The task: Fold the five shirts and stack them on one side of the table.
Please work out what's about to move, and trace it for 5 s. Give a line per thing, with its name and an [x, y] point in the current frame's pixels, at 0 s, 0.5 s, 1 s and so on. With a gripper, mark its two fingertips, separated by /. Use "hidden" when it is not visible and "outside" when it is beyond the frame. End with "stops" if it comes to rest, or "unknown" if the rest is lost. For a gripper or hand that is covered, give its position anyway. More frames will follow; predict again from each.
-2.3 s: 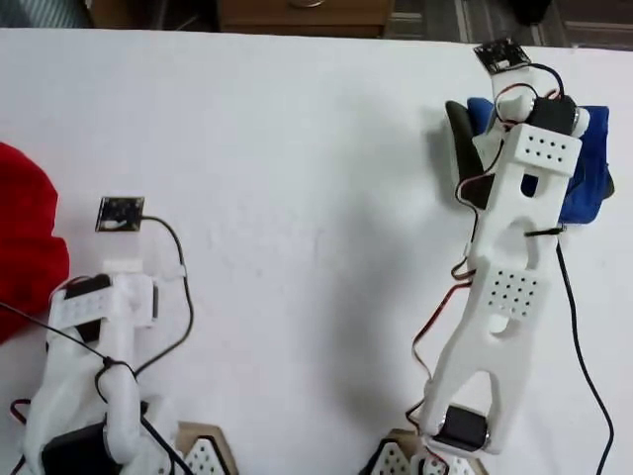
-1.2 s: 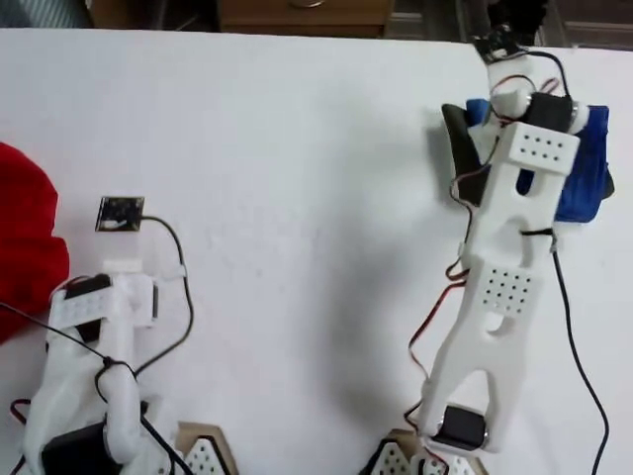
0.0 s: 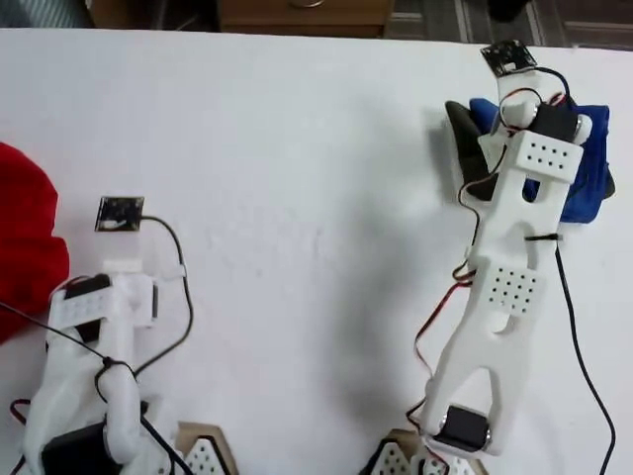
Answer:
blue shirt: [544, 161] [544, 161] [544, 161] [544, 161] [544, 162] [545, 162] [545, 162] [543, 163] [534, 164] stops
right gripper: [501, 161]/[513, 157] [502, 161]/[514, 157] [502, 160]/[514, 157] [502, 156]/[514, 154] [506, 158]/[518, 156] [510, 160]/[521, 157] [514, 159]/[526, 156] [515, 159]/[527, 156] [494, 167]/[509, 163] [493, 149]/[512, 146] [510, 167]/[529, 163]

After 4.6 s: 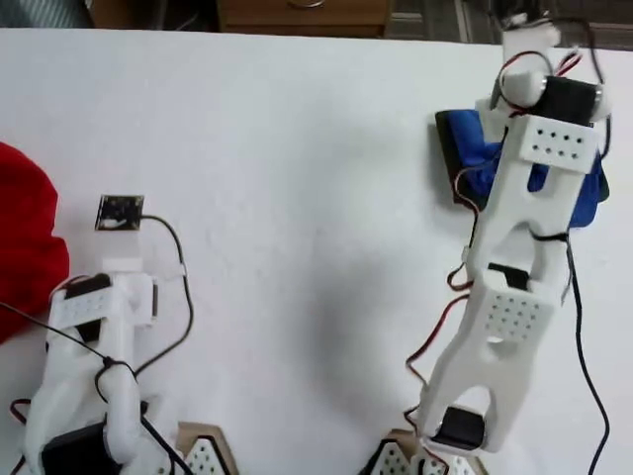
blue shirt: [530, 165] [530, 164] [530, 164] [530, 164] [532, 150] [531, 145] [530, 145] [526, 147] [520, 151] stops
right gripper: [497, 142]/[517, 140] [513, 173]/[532, 169] [560, 155]/[581, 156] [562, 172]/[587, 173] [566, 151]/[585, 153] [564, 141]/[580, 143] [545, 148]/[563, 149] [520, 160]/[539, 158] [497, 170]/[515, 166] [512, 156]/[532, 154] [516, 205]/[535, 201]

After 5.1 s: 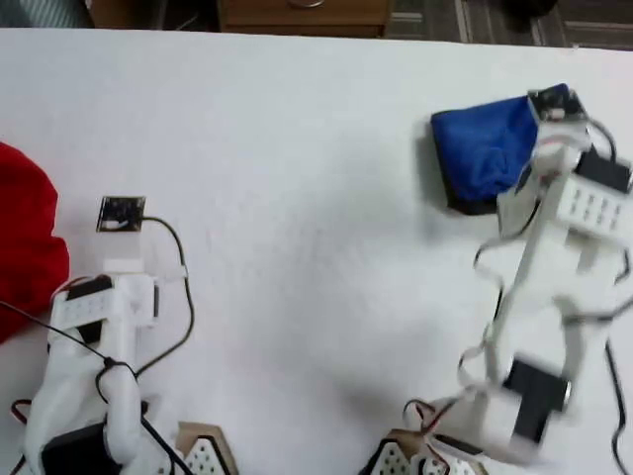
red shirt: [22, 241] [22, 241] [22, 241] [22, 241] [21, 236] [36, 242] [157, 230] [233, 237] [240, 238] stops
left gripper: [141, 322]/[129, 322] [115, 319]/[93, 320] [88, 316]/[57, 318] [61, 313]/[22, 317] [46, 292]/[18, 289] [90, 224]/[80, 226] [235, 205]/[225, 202] [271, 217]/[237, 193] [139, 257]/[103, 237] outside outside
right gripper: [515, 218]/[535, 214] [485, 257]/[504, 252] [455, 296]/[472, 291] [425, 334]/[441, 330] [425, 336]/[441, 332] [420, 336]/[436, 332] [420, 337]/[436, 332] [420, 337]/[436, 332] [420, 337]/[436, 332] [419, 334]/[435, 328] [378, 326]/[399, 313]

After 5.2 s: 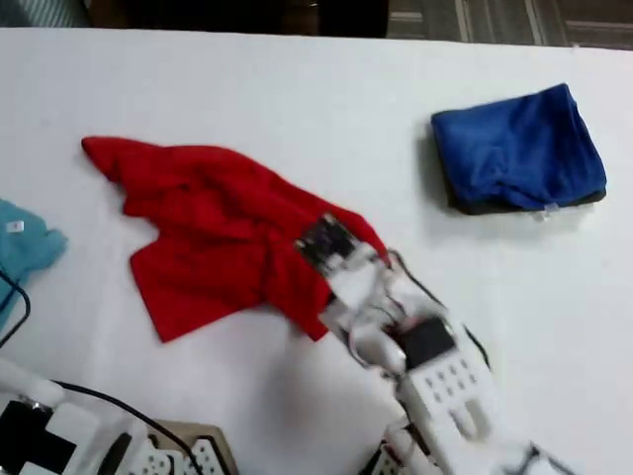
red shirt: [240, 238] [240, 238] [240, 238] [244, 238] [270, 228] [270, 228] [270, 228] [270, 227] [274, 223] [328, 230] [371, 243]
left gripper: outside outside outside outside [17, 332]/[0, 332] [87, 301]/[53, 294] [49, 319]/[20, 319] [37, 329]/[10, 329] [37, 329]/[10, 329] [44, 333]/[15, 330] [123, 316]/[89, 301]
right gripper: [351, 322]/[375, 304] [218, 274]/[247, 249] [190, 306]/[214, 278] [223, 289]/[232, 278] [333, 201]/[346, 191] [321, 256]/[349, 237] [266, 304]/[290, 277] [275, 291]/[294, 272] [297, 250]/[308, 241] [361, 201]/[373, 194] [421, 175]/[433, 170]

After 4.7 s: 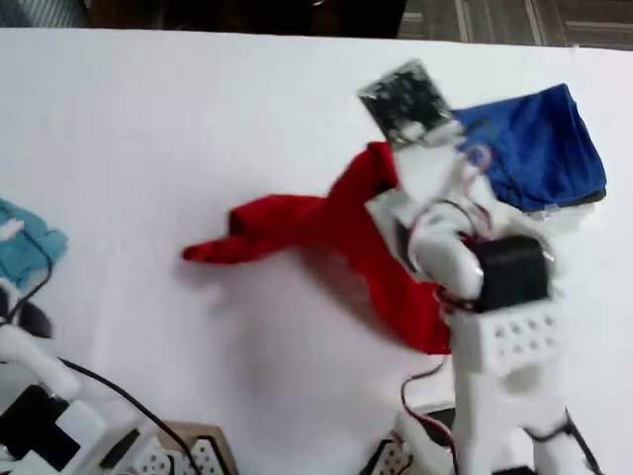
red shirt: [362, 237] [377, 246] [378, 246] [372, 253] [365, 260] [362, 261] [357, 262] [352, 263] [347, 264] [346, 263] [346, 259]
left gripper: [49, 335]/[19, 332] [172, 304]/[136, 281] [224, 290]/[191, 266] [244, 278]/[217, 255] [245, 267]/[228, 251] [246, 256]/[235, 248] [232, 258]/[222, 251] [228, 269]/[207, 257] [228, 275]/[195, 257] [214, 272]/[184, 255] [199, 264]/[190, 257]
right gripper: [393, 181]/[405, 175] [439, 171]/[452, 166] [445, 171]/[458, 167] [445, 185]/[457, 181] [443, 199]/[455, 195] [440, 205]/[452, 201] [438, 210]/[450, 206] [438, 210]/[450, 206] [438, 210]/[450, 206] [440, 210]/[452, 206] [446, 209]/[458, 205]

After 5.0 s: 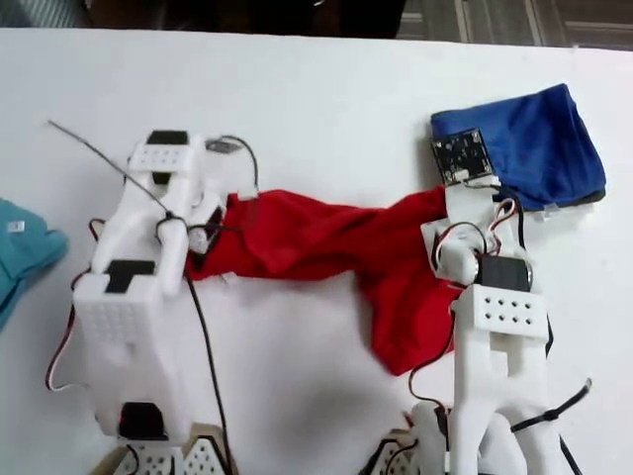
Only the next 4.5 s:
red shirt: [346, 259] [381, 210] [365, 175] [339, 183] [307, 218] [297, 264] [300, 292] stops
left gripper: [199, 264]/[190, 257] [195, 199]/[185, 193] [146, 164]/[135, 160] [115, 166]/[102, 164] [95, 192]/[81, 192] [118, 238]/[105, 235] [155, 265]/[132, 254] [163, 253]/[123, 235] [192, 306]/[156, 281] [191, 312]/[156, 288]
right gripper: [446, 209]/[458, 205] [464, 140]/[478, 136] [482, 89]/[497, 87] [479, 82]/[497, 79] [464, 103]/[482, 100] [433, 165]/[449, 162] [411, 212]/[424, 209] [416, 202]/[429, 199] stops

